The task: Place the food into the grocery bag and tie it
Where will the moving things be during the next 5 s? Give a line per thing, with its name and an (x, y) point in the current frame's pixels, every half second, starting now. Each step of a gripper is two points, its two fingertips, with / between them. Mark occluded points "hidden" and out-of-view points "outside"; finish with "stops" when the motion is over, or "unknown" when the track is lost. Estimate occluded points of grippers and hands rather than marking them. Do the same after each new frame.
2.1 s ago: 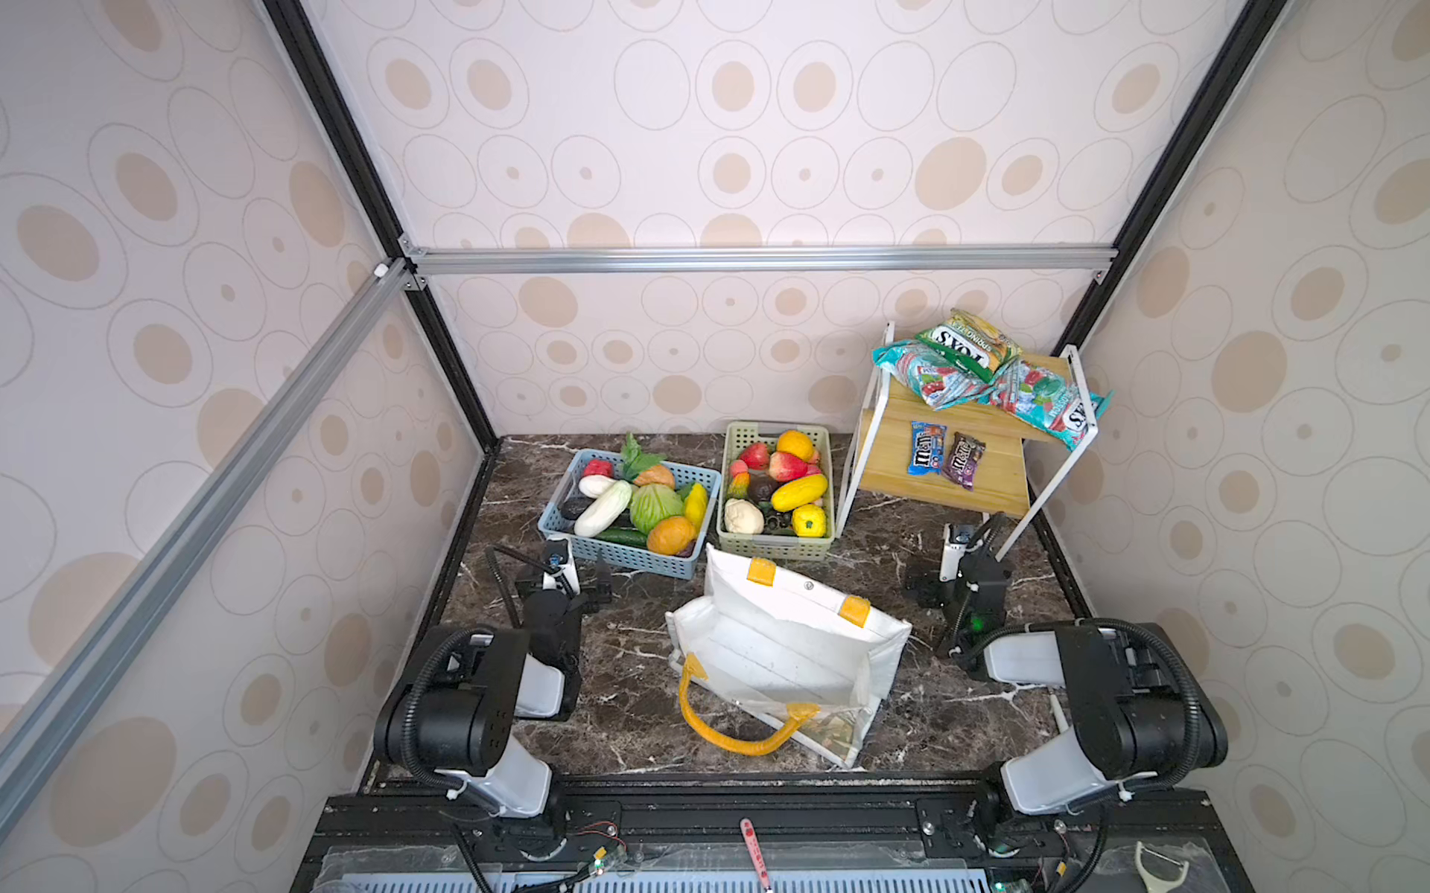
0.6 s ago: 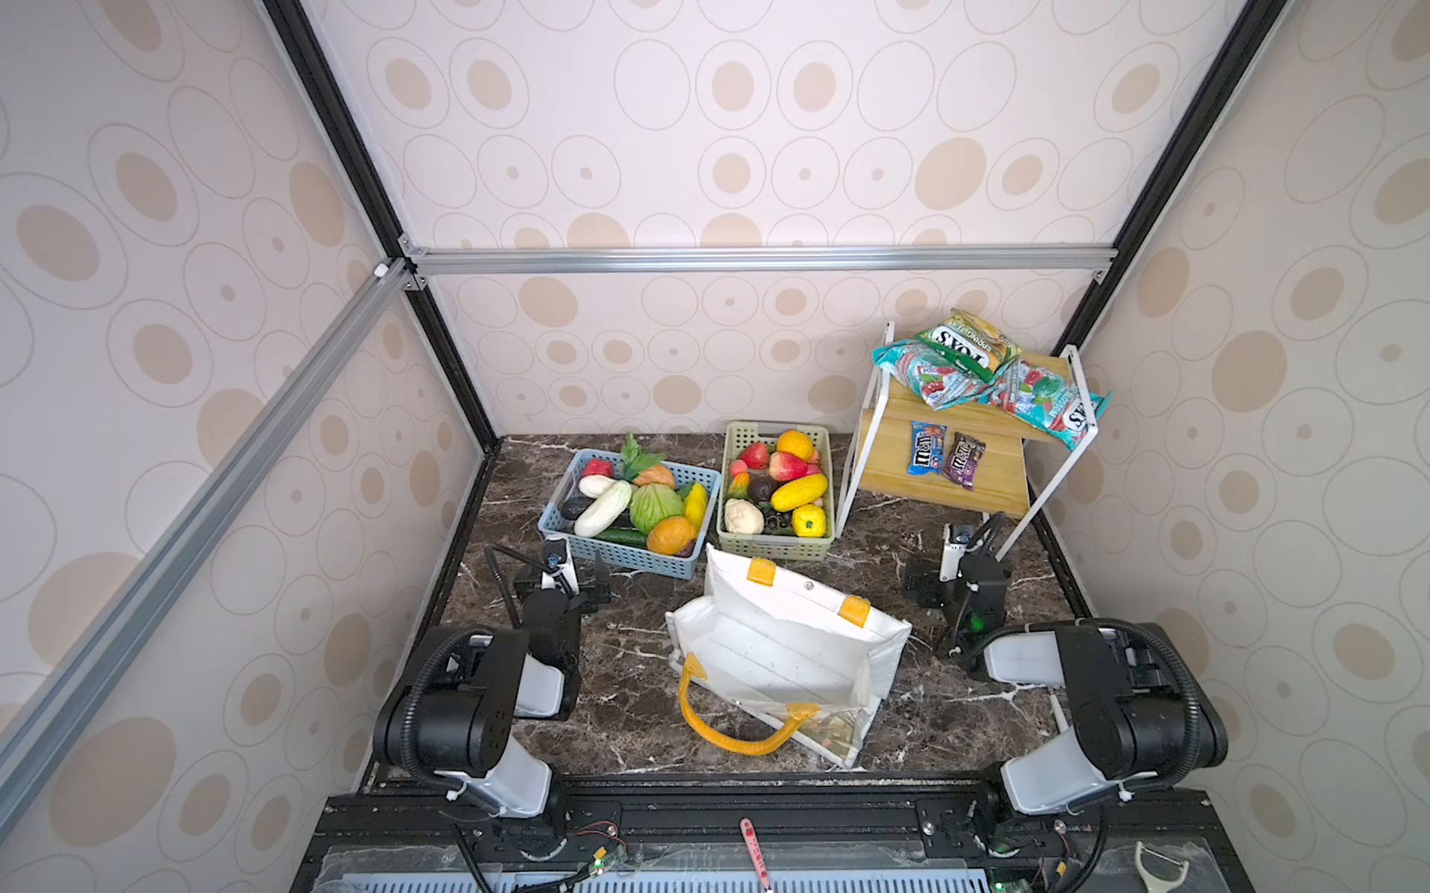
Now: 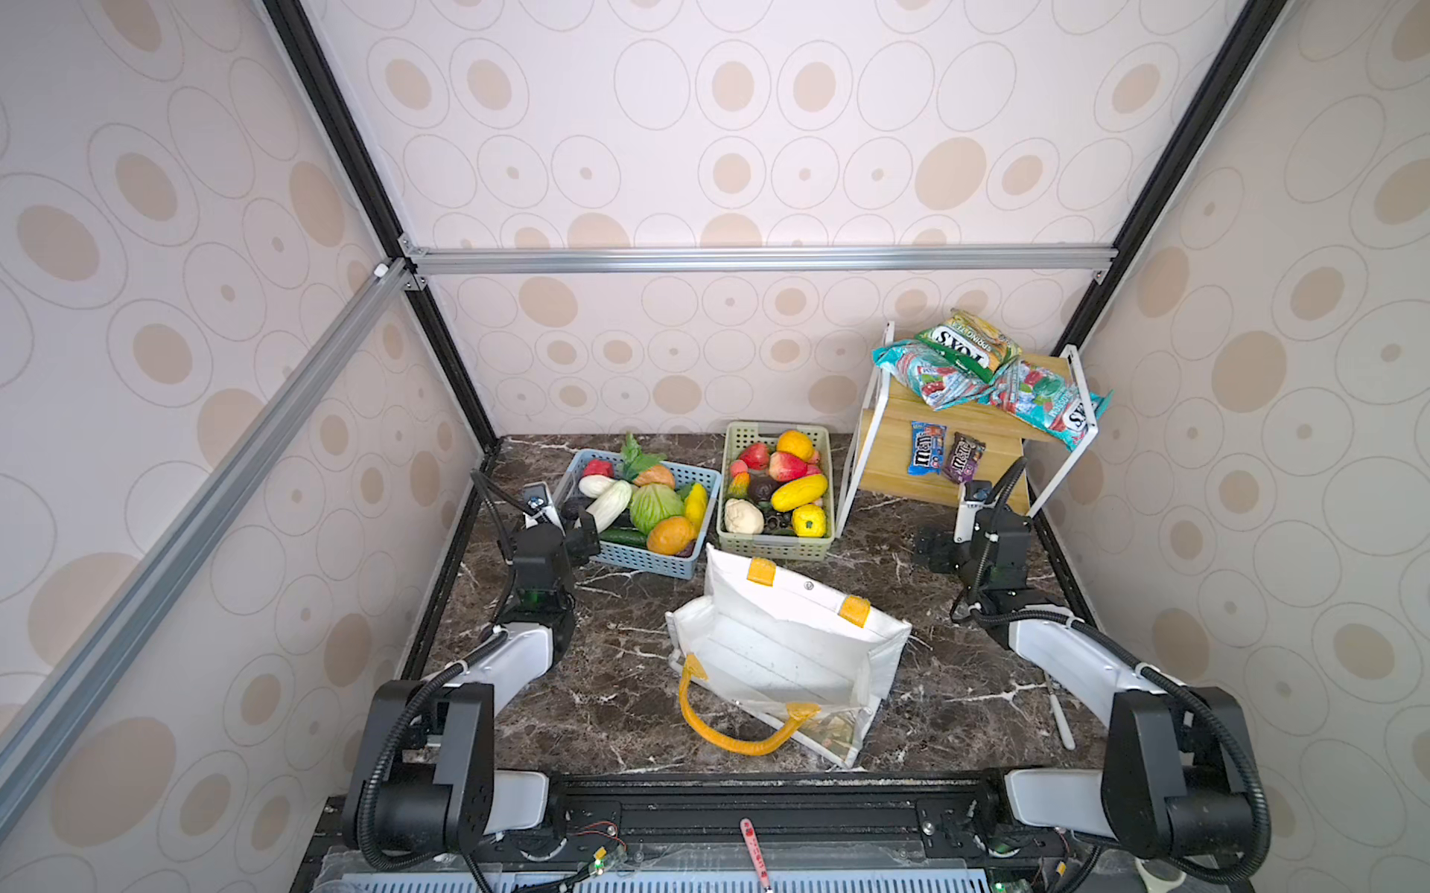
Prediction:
white tote bag with yellow handles: (786, 656) (786, 656) (786, 656) (786, 656) (786, 656) (789, 652) (792, 638) (795, 628) stops
robot's left gripper: (523, 523)/(579, 509) (565, 538)/(613, 517) (624, 533)/(667, 515) (698, 528)/(744, 530) (707, 561)/(744, 569) (724, 567)/(725, 567) (735, 542)/(735, 542) (747, 526)/(747, 527) (741, 517)/(760, 526) (706, 506)/(755, 517) (671, 545)/(723, 544)
robot's right gripper: (921, 526)/(975, 529) (907, 539)/(956, 545) (899, 538)/(946, 545) (899, 538)/(947, 547) (893, 541)/(939, 550) (893, 539)/(938, 549) (850, 531)/(889, 529) (813, 560)/(842, 551) (808, 559)/(835, 550) (810, 556)/(845, 546) (812, 551)/(850, 541)

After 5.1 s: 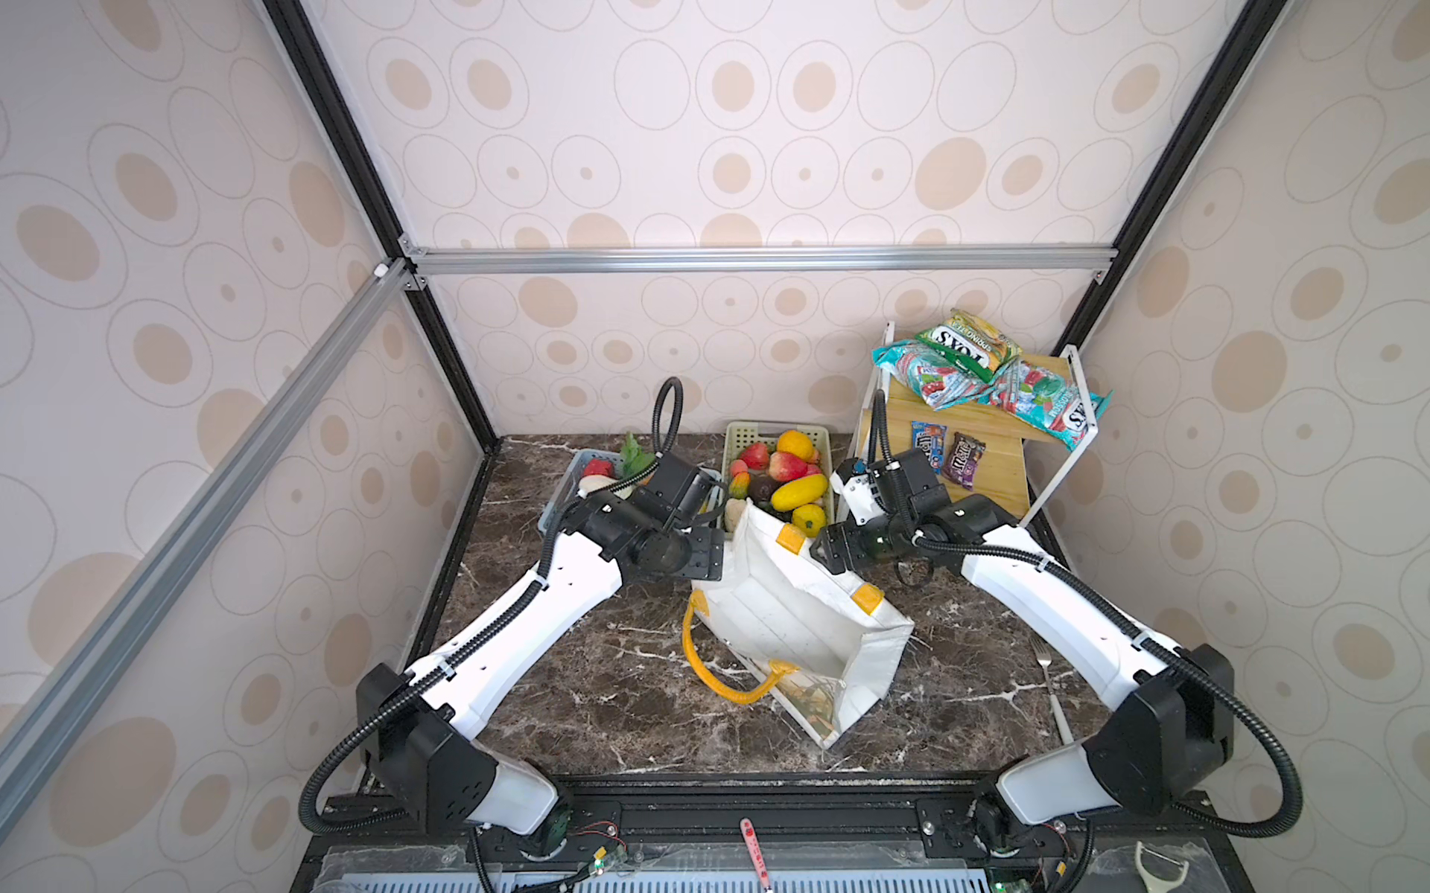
robot's left gripper: (667, 561)/(718, 559) (682, 578)/(714, 575) (705, 573)/(707, 572) (707, 571)/(707, 571) stops
robot's right gripper: (812, 551)/(850, 540) (812, 551)/(852, 541) (872, 511)/(913, 513) (927, 464)/(962, 470) (925, 414)/(954, 428) (927, 393)/(949, 414) (933, 388)/(944, 403) (936, 394)/(939, 398) stops

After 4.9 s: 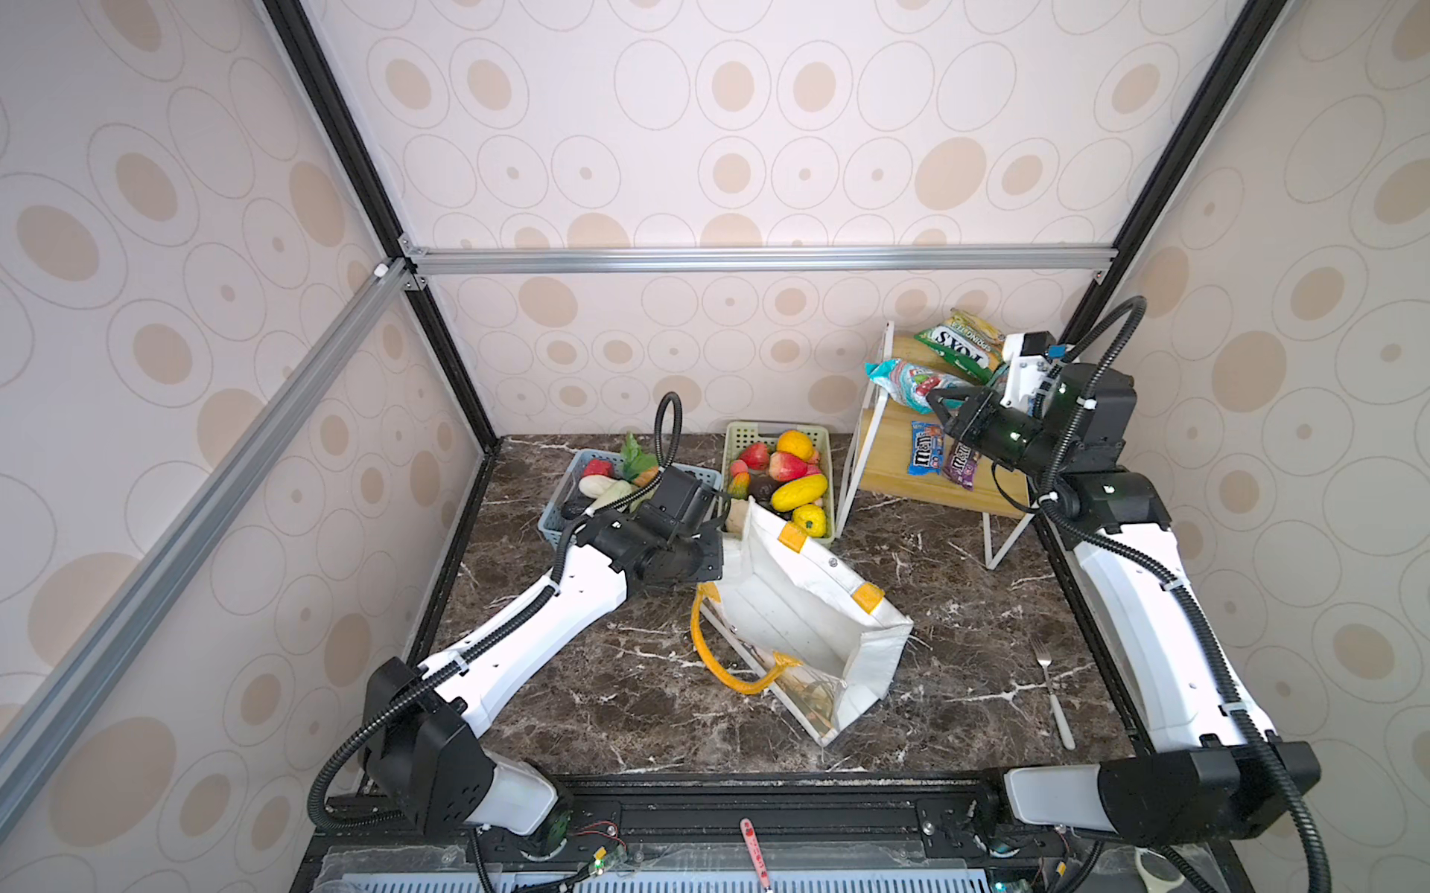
teal candy bag: (918, 388) (911, 397) (898, 410) (867, 437) (806, 496) (776, 566) (780, 596) (802, 621) (828, 634) (833, 645) (832, 646)
robot's right gripper: (930, 394)/(930, 394) (923, 399)/(923, 399) (917, 405)/(917, 405) (891, 424)/(891, 424) (826, 483)/(826, 483) (795, 550)/(796, 550) (800, 581)/(800, 581) (820, 606)/(820, 606) (837, 627)/(838, 627) (853, 647)/(853, 647) (846, 646)/(864, 645)

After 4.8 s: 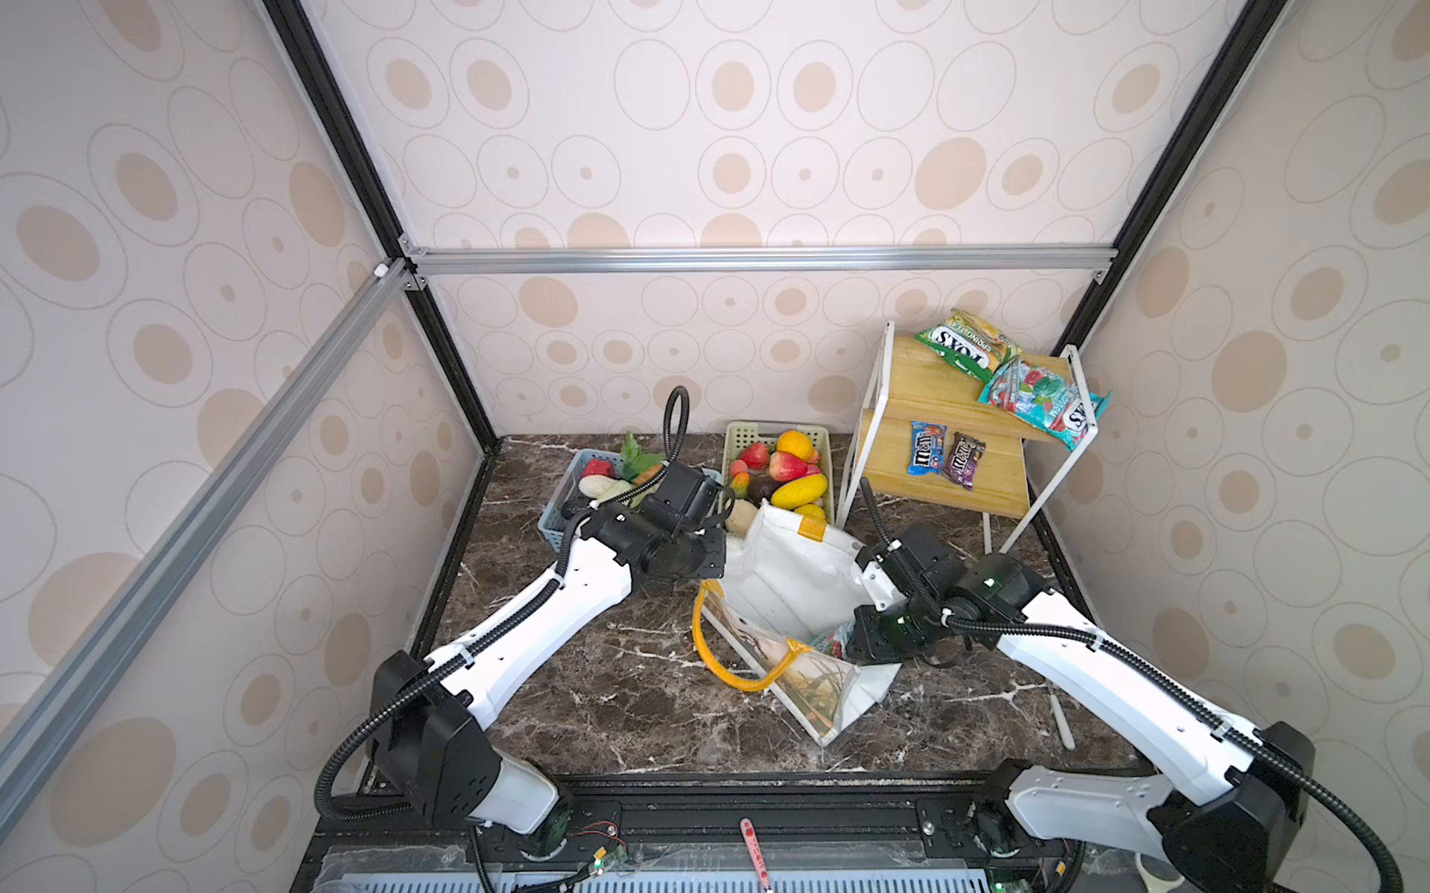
white tote bag with yellow handles: (800, 618) (800, 618) (802, 618) (802, 618) (791, 615) (773, 618) (760, 624) stops
teal candy bag: (833, 650) (830, 643) (827, 641) (827, 641) (816, 639) (797, 637) (786, 642) stops
robot's left gripper: (711, 557)/(711, 557) (707, 560)/(707, 560) (705, 561)/(705, 561) (706, 559)/(707, 559) (692, 563)/(692, 563) (663, 578)/(663, 578) (641, 591)/(641, 591) (638, 601)/(639, 601) (639, 605)/(639, 605) (648, 596)/(648, 596) (655, 589)/(655, 589)
robot's right gripper: (848, 651)/(856, 650) (858, 613)/(885, 610) (832, 586)/(859, 580) (812, 581)/(836, 575) (797, 584)/(818, 578) (780, 536)/(805, 531) (805, 521)/(838, 522) (857, 505)/(891, 516) (897, 499)/(926, 519) (947, 487)/(973, 508) (947, 494)/(981, 500)

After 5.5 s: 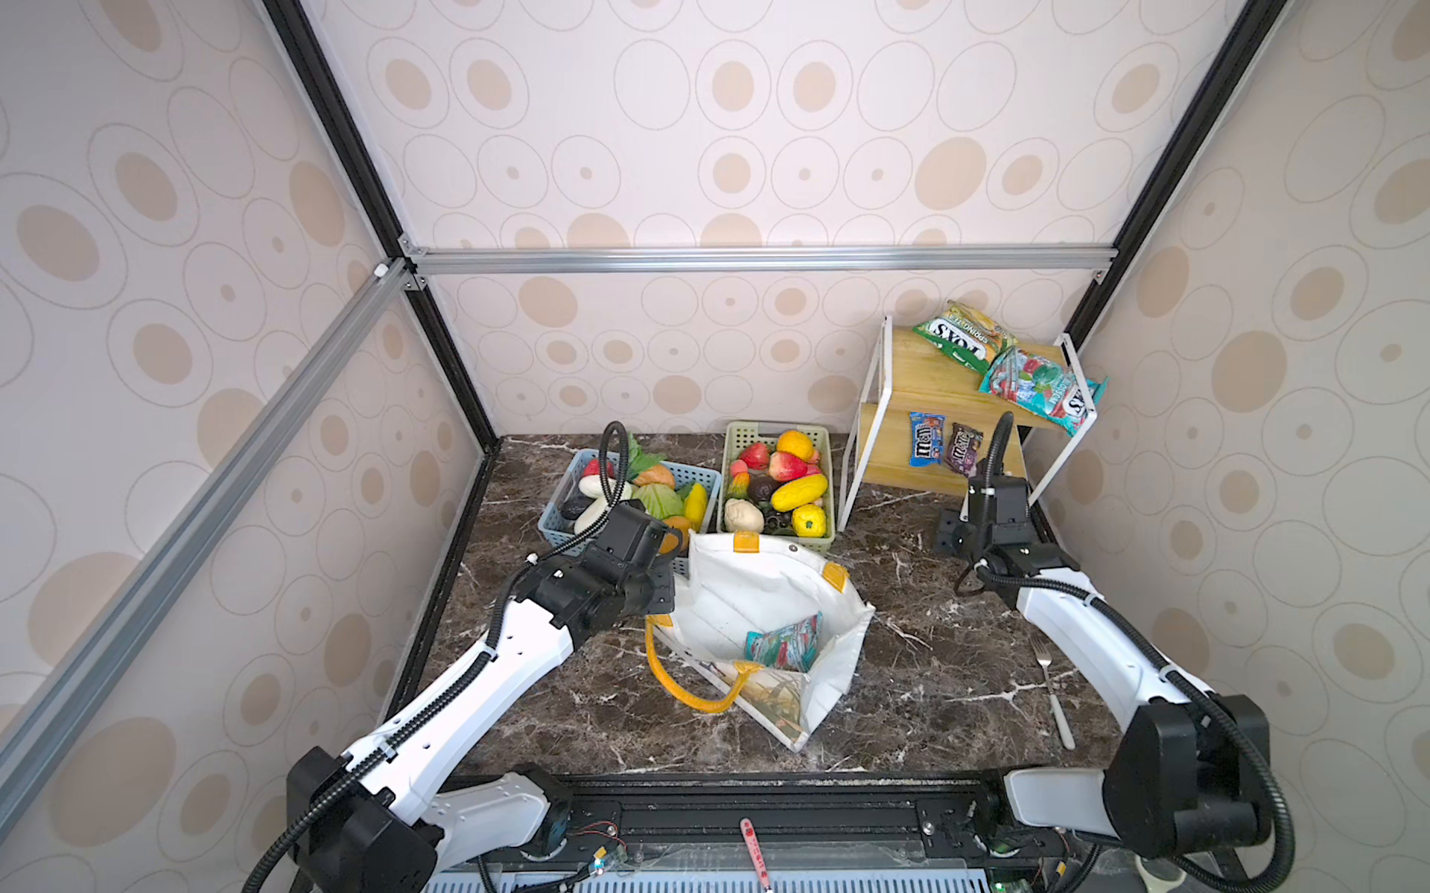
robot's right gripper: (940, 520)/(970, 526) (944, 496)/(979, 501) (949, 488)/(985, 493) (946, 472)/(982, 477) (952, 465)/(988, 471) (953, 461)/(988, 466) (963, 463)/(972, 464) (966, 466)/(966, 466) (969, 466)/(969, 466) (964, 479)/(964, 479) (963, 476)/(963, 476)

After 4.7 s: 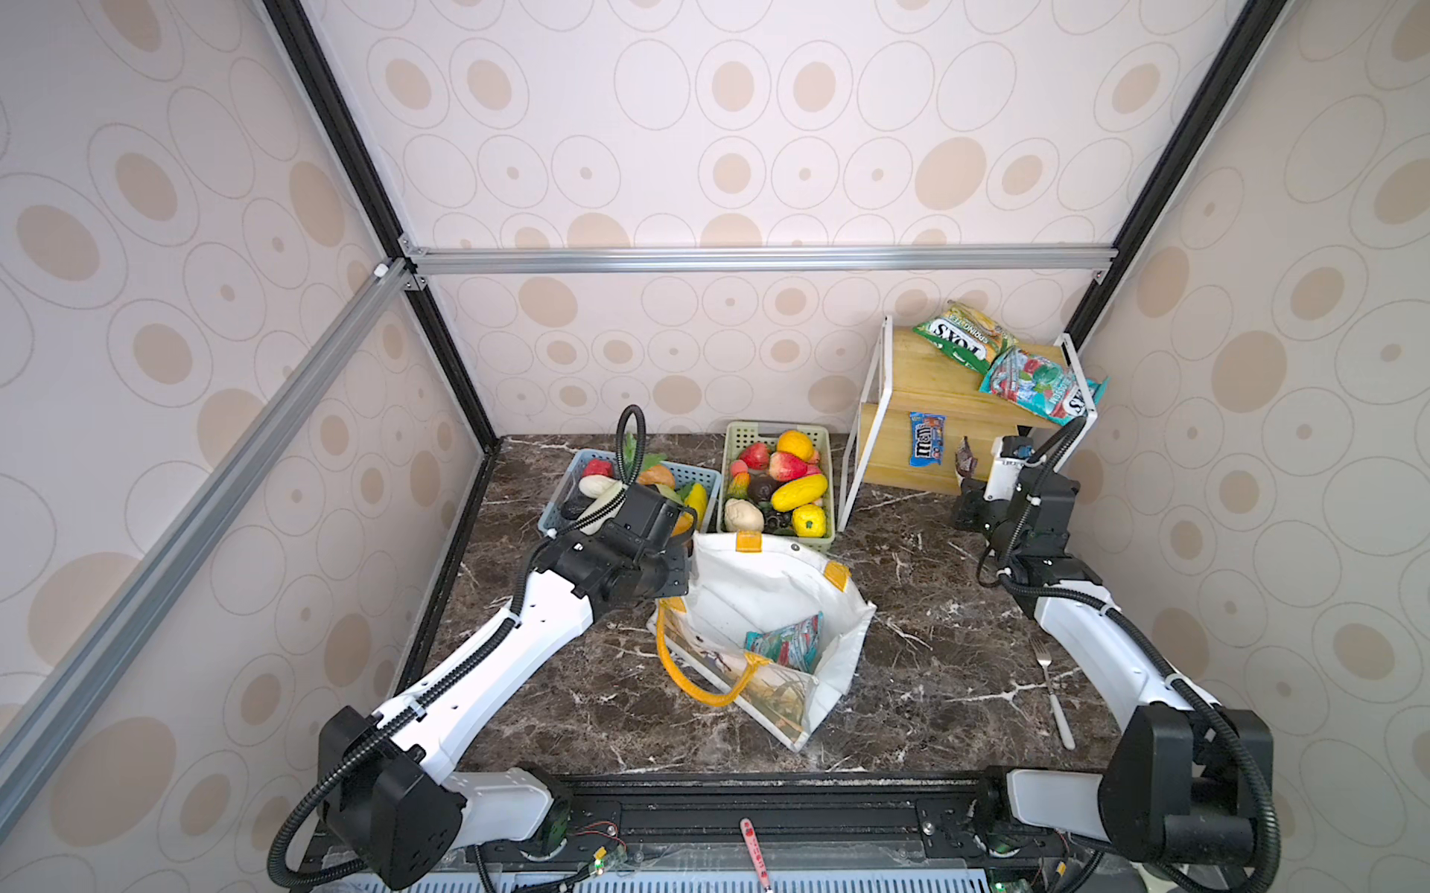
brown M&M's packet: (965, 460) (961, 458) (931, 455) (872, 471) (815, 483) (786, 506) (766, 538) (766, 569) (773, 588) (771, 608) (766, 623)
robot's right gripper: (965, 481)/(965, 481) (960, 467)/(961, 467) (929, 462)/(929, 462) (878, 478)/(878, 478) (829, 489)/(829, 489) (796, 520)/(796, 520) (783, 551)/(783, 551) (781, 579)/(781, 579) (784, 593)/(785, 593) (784, 615)/(784, 615) (791, 631)/(791, 631)

